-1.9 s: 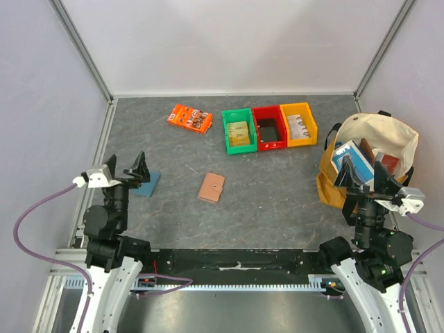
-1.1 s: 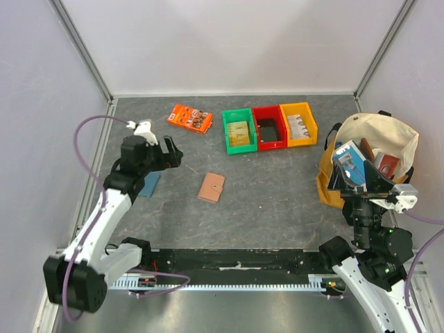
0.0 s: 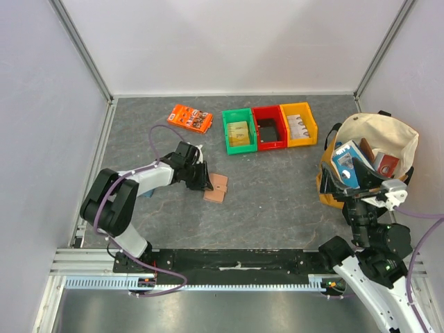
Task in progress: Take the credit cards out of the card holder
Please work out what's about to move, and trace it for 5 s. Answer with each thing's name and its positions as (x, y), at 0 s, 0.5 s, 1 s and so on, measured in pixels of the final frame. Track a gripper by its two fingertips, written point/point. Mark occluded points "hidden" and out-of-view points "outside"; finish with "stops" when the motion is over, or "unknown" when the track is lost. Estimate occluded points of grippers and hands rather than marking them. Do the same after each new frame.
tan leather card holder: (216, 188) (219, 196) (220, 201) (220, 204) (220, 203) (221, 200) (221, 197) (223, 195) (230, 195) (236, 196) (239, 195)
robot's left gripper: (208, 190)/(212, 189) (212, 195)/(212, 195) (215, 205)/(215, 205) (214, 207)/(214, 207) (213, 206)/(213, 206) (213, 206)/(213, 206) (213, 202)/(213, 202) (211, 198)/(218, 196) (219, 193)/(238, 195) (226, 201)/(245, 213) (229, 199)/(246, 213)
robot's right gripper: (323, 160)/(351, 155) (280, 148)/(303, 140) (227, 189)/(246, 179) (219, 205)/(226, 200) (218, 203)/(224, 200) (219, 201)/(220, 199) (236, 191)/(236, 191) (242, 189)/(242, 189) (247, 195)/(247, 195) (258, 199)/(258, 199) (257, 199)/(257, 199)

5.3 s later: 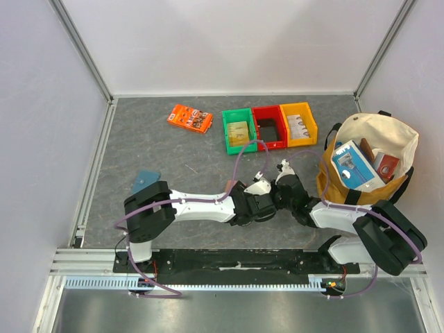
tan leather card holder: (238, 195) hidden (228, 196) stops
robot's left gripper: (227, 199)/(240, 209) (223, 192)/(232, 197) (204, 197)/(207, 197) (211, 200)/(211, 200) (214, 200)/(214, 200) (212, 203)/(216, 203) (210, 197)/(213, 196) (213, 197)/(213, 197) (213, 190)/(215, 190) (225, 189)/(225, 189) (215, 203)/(215, 203)
robot's right gripper: (256, 200)/(256, 200) (255, 201)/(255, 201) (253, 201)/(253, 201) (248, 187)/(257, 185) (243, 188)/(245, 188) (218, 197)/(221, 196) (214, 200)/(216, 198) (224, 186)/(227, 184) (233, 189)/(236, 188) (238, 189)/(244, 187) (236, 192)/(243, 189)

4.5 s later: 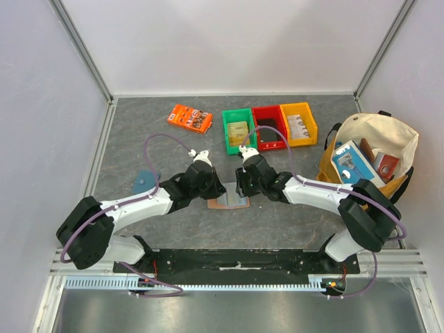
robot's left gripper: (224, 190)/(225, 190) (215, 203)/(215, 203) (216, 203)/(216, 203) (219, 202)/(219, 202) (213, 203)/(213, 203) (214, 203)/(214, 203) (214, 203)/(214, 203) (215, 203)/(215, 203) (213, 205)/(213, 205) (211, 203)/(212, 203) (209, 202)/(210, 202)
robot's right gripper: (237, 190)/(244, 187) (236, 192)/(243, 189) (235, 195)/(242, 193) (228, 197)/(233, 195) (225, 192)/(232, 189) (232, 192)/(243, 188) (232, 195)/(241, 192) (228, 196)/(237, 193) (218, 196)/(227, 192) (217, 196)/(229, 191) (218, 198)/(234, 191)

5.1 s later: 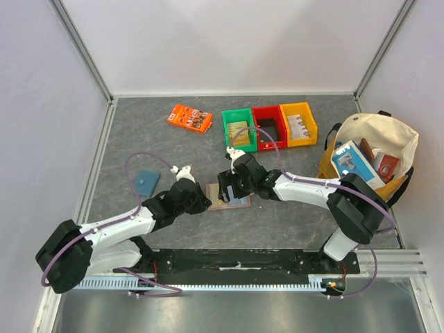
gold credit card: (219, 196) (219, 196) (220, 196) (221, 196) (221, 196) (222, 196) (223, 196) (223, 196) (227, 195) stops
robot's left gripper: (209, 203)/(210, 202) (211, 195)/(212, 195) (211, 195)/(211, 195) (211, 195)/(211, 195) (211, 195)/(211, 195) (211, 195)/(211, 195) (215, 195)/(216, 195) stops
robot's right gripper: (220, 196)/(237, 189) (230, 188)/(240, 184) (225, 190)/(230, 189) (226, 193)/(228, 193) (227, 195)/(227, 195) (229, 195)/(229, 195) (229, 196)/(229, 196) (230, 196)/(230, 196) (234, 195)/(234, 195) (230, 190)/(233, 191) (234, 190)/(234, 190)

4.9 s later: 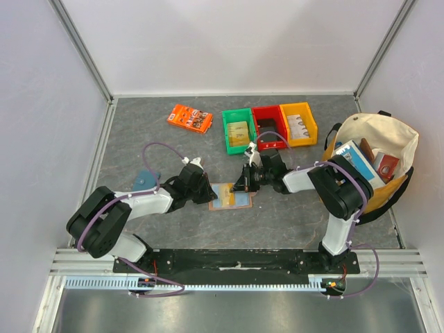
gold credit card: (227, 195) (241, 183) (244, 175) (237, 172) (234, 167) (235, 165) (237, 167) (236, 169) (236, 161) (238, 145) (239, 135)
robot's left gripper: (216, 196)/(216, 196) (213, 197)/(213, 197) (212, 184)/(226, 182) (222, 177)/(230, 177) (227, 176)/(227, 176) (229, 164)/(229, 164) (230, 170)/(230, 170) (229, 171)/(229, 171) (211, 153)/(220, 159) (181, 139)/(201, 144) (170, 137)/(189, 138)
robot's right gripper: (232, 190)/(232, 190) (247, 180)/(247, 180) (251, 171)/(251, 171) (243, 170)/(243, 170) (239, 172)/(242, 172) (239, 160)/(251, 150) (246, 168)/(252, 158) (245, 170)/(247, 167) (244, 161)/(244, 161) (248, 131)/(248, 131) (242, 135)/(242, 135)

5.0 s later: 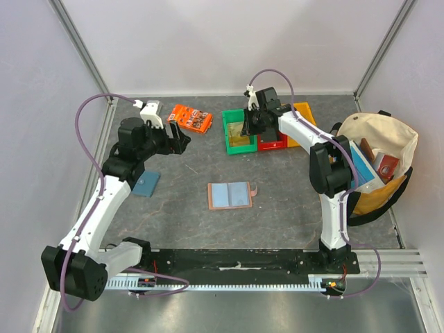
robot's left gripper: (170, 137)/(189, 138) (172, 137)/(190, 139) (188, 143)/(204, 144) (215, 185)/(229, 188) (217, 197)/(224, 198) (217, 199)/(222, 199) (221, 198)/(225, 199) (221, 201)/(226, 201) (215, 198)/(221, 198) (209, 200)/(216, 199) (212, 200)/(213, 200)
robot's right gripper: (242, 134)/(242, 134) (241, 137)/(249, 136) (237, 155)/(250, 151) (241, 191)/(252, 187) (240, 190)/(248, 188) (241, 195)/(246, 193) (239, 196)/(243, 194) (235, 194)/(242, 191) (230, 194)/(243, 189) stops

